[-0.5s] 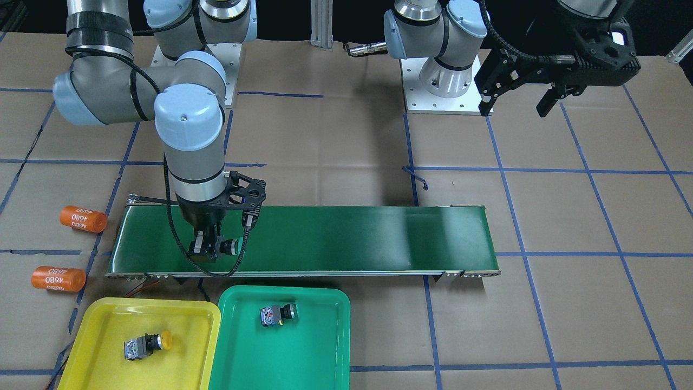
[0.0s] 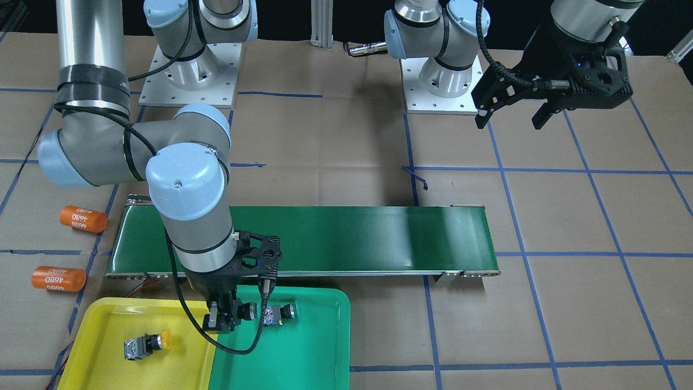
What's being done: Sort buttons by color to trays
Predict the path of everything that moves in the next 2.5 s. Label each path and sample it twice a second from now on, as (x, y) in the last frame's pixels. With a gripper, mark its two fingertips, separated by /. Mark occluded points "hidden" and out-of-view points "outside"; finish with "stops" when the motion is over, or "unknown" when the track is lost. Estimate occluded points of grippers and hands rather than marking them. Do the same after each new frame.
green push button: (237, 312) (249, 326) (262, 339) (274, 353) stops
robot's left gripper: (531, 126)/(479, 124) (505, 135)/(453, 131) (497, 129)/(445, 124) stops
robot's right gripper: (229, 303)/(225, 323) (268, 333)/(265, 359) (253, 306)/(237, 355) (222, 233)/(173, 269) (202, 152)/(144, 167) (193, 126)/(134, 129)

